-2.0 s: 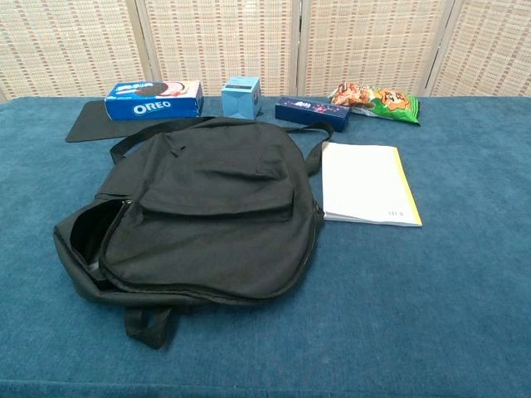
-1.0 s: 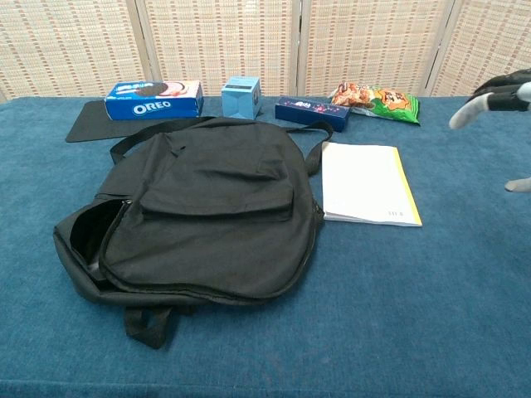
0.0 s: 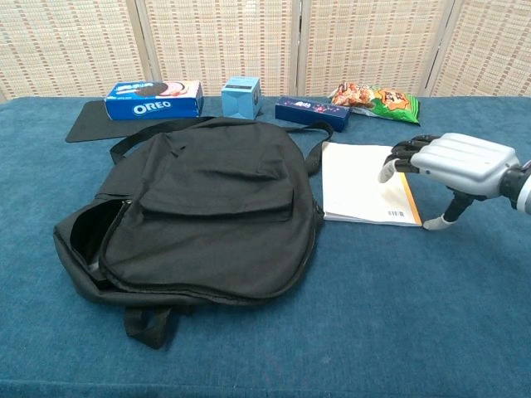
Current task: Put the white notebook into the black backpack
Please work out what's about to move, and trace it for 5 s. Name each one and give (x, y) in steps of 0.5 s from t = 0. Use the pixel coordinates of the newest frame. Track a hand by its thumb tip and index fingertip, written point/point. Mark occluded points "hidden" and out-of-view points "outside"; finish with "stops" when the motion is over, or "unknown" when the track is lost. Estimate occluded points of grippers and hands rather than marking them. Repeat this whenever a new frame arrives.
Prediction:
white notebook: (367, 183) (363, 182) (350, 172) (345, 168) (339, 165) (341, 164) (356, 156) (391, 117) (419, 46) (435, 38) (446, 38)
left robot hand: outside outside outside outside outside outside outside outside (37, 225)/(120, 145) (84, 262)/(167, 192) (112, 278)/(190, 213)
right robot hand: (425, 225)/(382, 180) (417, 225)/(372, 182) (395, 211)/(359, 179) (379, 198)/(345, 166) (365, 191)/(346, 171) (367, 190)/(364, 177) (388, 166)/(389, 157) (432, 103)/(435, 92) (480, 20)/(480, 11) (503, 4)/(502, 0) (514, 4)/(513, 0)

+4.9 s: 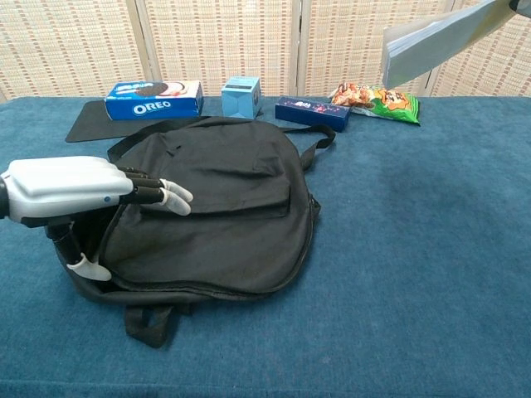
white notebook: (444, 38) (451, 40) (456, 39) (462, 38) (455, 35) (417, 28) (325, 23) (256, 72) (215, 163) (200, 215) (196, 221)
black backpack: (195, 213) (195, 213) (196, 213) (196, 212) (195, 210) (192, 205) (193, 189) (193, 184) stops
left robot hand: (109, 276)/(187, 211) (121, 284)/(198, 219) (156, 270)/(211, 208) (173, 236)/(196, 206) (182, 197)/(182, 191) (185, 143)/(180, 133) (185, 112)/(179, 104) (187, 99)/(180, 91) (184, 98)/(178, 91) stops
right robot hand: (512, 4)/(511, 0) (520, 3)/(518, 0) (526, 3)/(524, 0) outside outside (510, 0)/(508, 0) outside (358, 35)/(354, 20) (285, 136)/(287, 120) (251, 202)/(253, 188) (242, 218)/(242, 206)

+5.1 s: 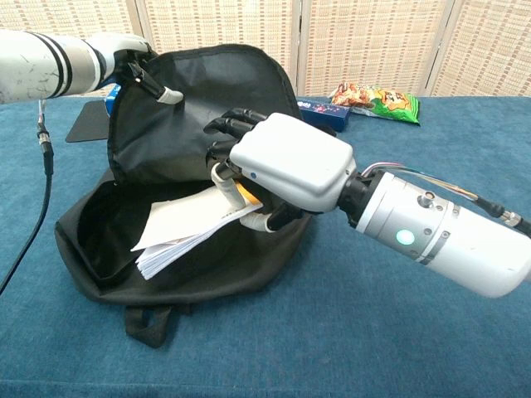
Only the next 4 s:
black backpack: (192, 180) (192, 181) (192, 180) (192, 180) (192, 181) (192, 188) (194, 212) stops
left robot hand: (182, 97)/(175, 89) (184, 99)/(178, 90) (181, 97)/(174, 89) (177, 99)/(172, 91) (177, 101)/(172, 91) (178, 101)/(178, 89) (148, 106)/(157, 87) (106, 109)/(117, 75) outside
right robot hand: (241, 218)/(240, 206) (233, 216)/(233, 205) (235, 214)/(235, 203) (239, 216)/(227, 196) (251, 221)/(193, 159) (288, 203)/(214, 114) (380, 157)/(312, 62) (440, 126)/(390, 44) outside

